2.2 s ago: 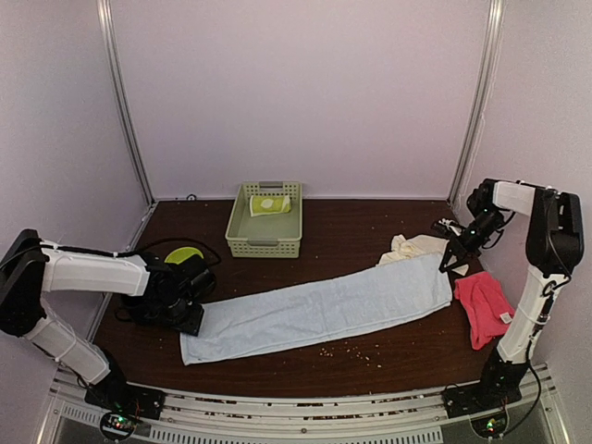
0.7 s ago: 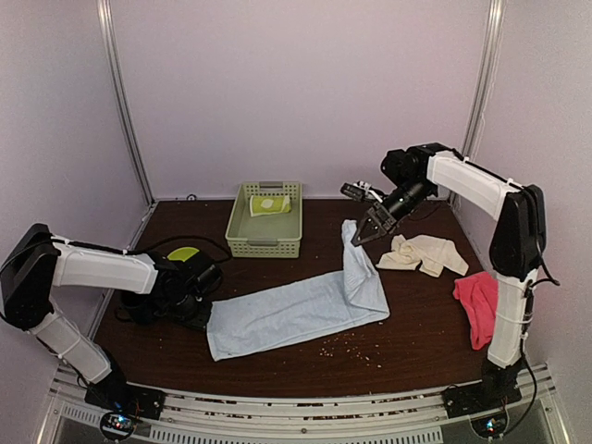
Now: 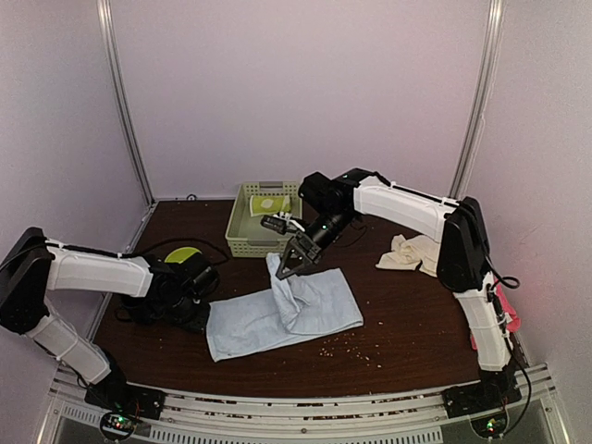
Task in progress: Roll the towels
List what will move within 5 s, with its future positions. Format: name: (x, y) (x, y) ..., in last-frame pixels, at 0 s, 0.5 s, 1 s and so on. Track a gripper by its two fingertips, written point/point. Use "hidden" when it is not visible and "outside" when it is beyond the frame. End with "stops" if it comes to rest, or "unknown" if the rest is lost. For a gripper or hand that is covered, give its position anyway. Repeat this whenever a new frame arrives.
light blue towel: (285, 311) (279, 311) (274, 312) (273, 314) (274, 314) (274, 315) (274, 316) stops
robot's left gripper: (187, 321)/(204, 326) (190, 325)/(208, 328) (188, 321)/(206, 322) (184, 320)/(203, 321) (181, 324)/(200, 324) (176, 323)/(195, 323) (177, 320)/(196, 320) (177, 316)/(197, 315) (193, 315)/(209, 311) (182, 321)/(205, 315) (190, 304)/(206, 301)
robot's right gripper: (280, 277)/(280, 277) (239, 278)/(239, 278) (236, 296)/(236, 296) (225, 303)/(226, 303) (232, 310)/(232, 311) (225, 313)/(226, 313) (230, 308)/(231, 308) (211, 315)/(219, 316) (280, 266)/(286, 264) (315, 283)/(323, 277) (321, 286)/(330, 280)

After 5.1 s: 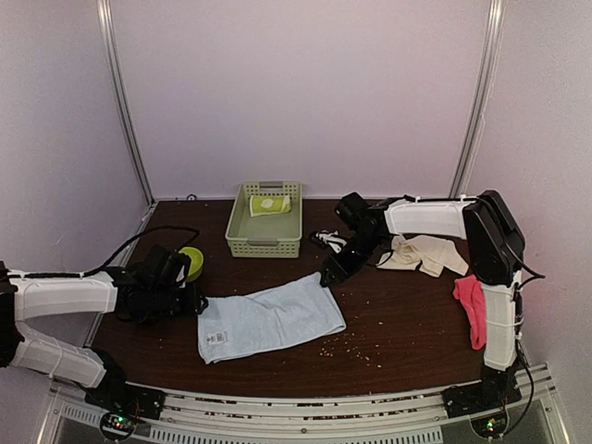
light blue towel: (270, 318) (272, 318) (278, 317) (286, 315) (286, 315) (293, 318) (305, 322) (305, 322) (302, 325) (297, 330) (297, 330)
robot's left gripper: (195, 305)/(207, 303) (201, 302)/(202, 302) (209, 293)/(209, 293) (210, 290)/(224, 291) (247, 300)/(262, 304) (238, 314)/(256, 318) (244, 272)/(262, 278) (263, 286)/(273, 289) (269, 279)/(285, 285) (265, 270)/(283, 281) (267, 288)/(284, 299)
robot's right gripper: (323, 284)/(332, 278) (321, 286)/(330, 283) (338, 293)/(340, 292) (363, 299)/(369, 297) (339, 273)/(344, 270) (351, 296)/(356, 293) (375, 314)/(379, 309) (368, 302)/(372, 297) (371, 339)/(372, 333) (375, 345)/(374, 337) (375, 294)/(377, 287)

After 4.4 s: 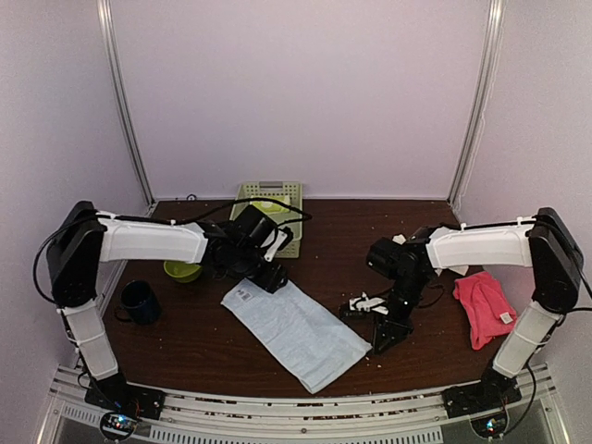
light blue towel: (297, 330) (297, 330) (341, 338) (341, 310) (341, 308) (338, 302) (336, 304) (334, 304) (333, 307) (332, 311) (331, 316)
robot's left gripper: (268, 273)/(286, 283) (259, 287)/(277, 298) (337, 292)/(351, 306) (325, 263)/(338, 276) (329, 272)/(340, 294) (346, 342)/(349, 366) (344, 352)/(345, 359) (325, 350)/(326, 351) (330, 348)/(330, 348) (325, 349)/(328, 349) (296, 314)/(303, 335)
robot's right gripper: (376, 352)/(374, 344) (372, 299)/(374, 292) (401, 273)/(403, 268) (403, 272)/(405, 265) (405, 334)/(403, 320) (404, 315)/(405, 302) (397, 282)/(399, 269) (387, 331)/(383, 316) (363, 352)/(359, 331) (346, 343)/(346, 340) (350, 364)/(350, 362)

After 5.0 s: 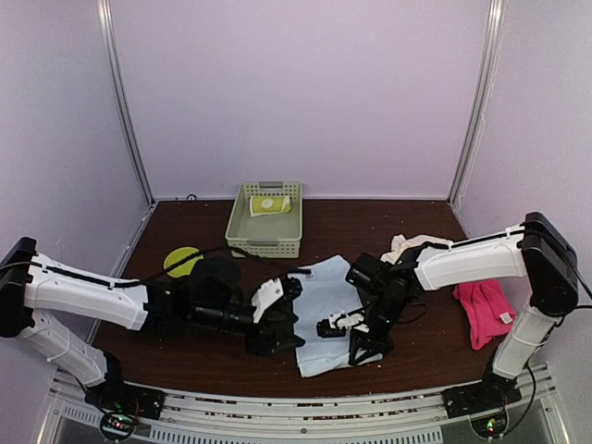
robot's left gripper: (297, 320)/(303, 342) (319, 342)/(323, 367) (326, 356)/(327, 359) (326, 363)/(326, 364) (306, 344)/(308, 364) (348, 352)/(347, 375) (349, 350)/(349, 363) (346, 358)/(346, 361) (340, 352)/(341, 353) (341, 347)/(341, 347) (341, 346)/(341, 346)
robot's right gripper: (351, 363)/(350, 361) (348, 355)/(348, 354) (353, 354)/(353, 353) (357, 363)/(357, 362) (355, 356)/(355, 356) (355, 356)/(355, 356) (356, 354)/(357, 354) (369, 259)/(369, 252) (404, 243)/(399, 228) (378, 347)/(372, 324) (353, 352)/(350, 330)

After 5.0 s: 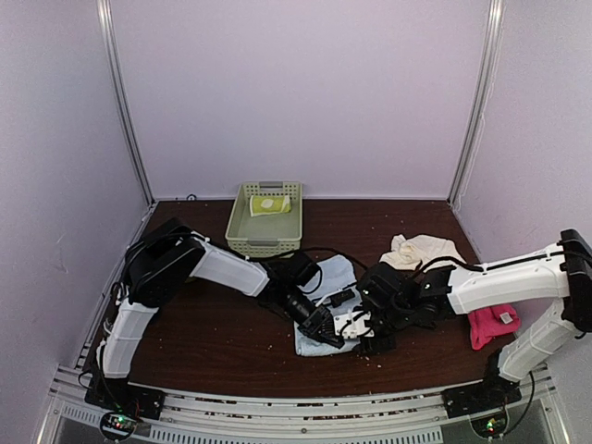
light blue towel: (333, 308) (332, 314) (329, 320) (328, 312) (328, 311) (330, 309) (331, 308) (330, 308) (330, 310) (324, 322) (320, 326)
robot's left gripper: (341, 346)/(341, 346) (327, 335)/(333, 338) (286, 272)/(298, 301) (334, 332)/(334, 356) (336, 342)/(334, 359) (332, 344)/(332, 349) (341, 334)/(343, 335) (343, 335)/(345, 335) (341, 336)/(343, 336) (281, 260)/(296, 273) (316, 303)/(323, 339)
robot's right gripper: (353, 351)/(351, 329) (346, 348)/(345, 345) (348, 357)/(348, 355) (349, 350)/(349, 350) (350, 350)/(350, 350) (350, 267)/(347, 258) (371, 273)/(368, 255) (371, 346)/(368, 326) (356, 341)/(353, 325) (344, 349)/(342, 344) (342, 349)/(341, 348)

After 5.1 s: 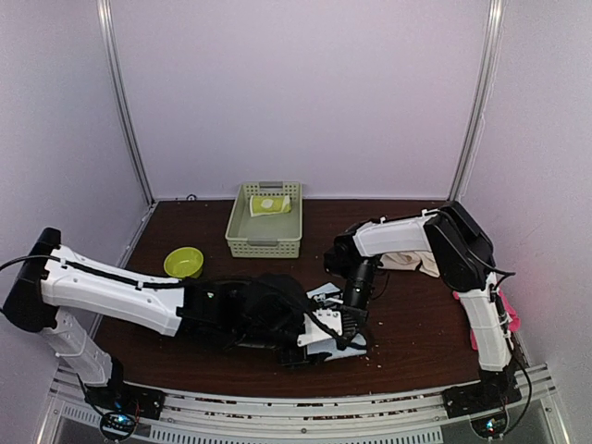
light blue towel: (320, 326) (320, 325) (321, 326) (324, 330) (328, 333) (328, 333) (328, 333) (328, 333) (326, 338) (325, 343) (324, 347)
robot's left gripper: (326, 319)/(329, 354) (326, 333)/(326, 361) (328, 347)/(329, 358) (337, 345)/(339, 350) (338, 350)/(339, 352) (338, 350)/(339, 352) (338, 350)/(340, 352) (338, 350)/(339, 352) (306, 301)/(314, 313) (294, 277)/(307, 311) (317, 347)/(317, 375)
robot's right gripper: (341, 349)/(341, 348) (340, 347)/(340, 346) (343, 316)/(342, 309) (379, 273)/(374, 249) (375, 361)/(368, 333) (351, 365)/(344, 324) (346, 362)/(341, 335) (344, 358)/(341, 341) (340, 372)/(337, 362) (330, 364)/(329, 359) (330, 364)/(330, 360)

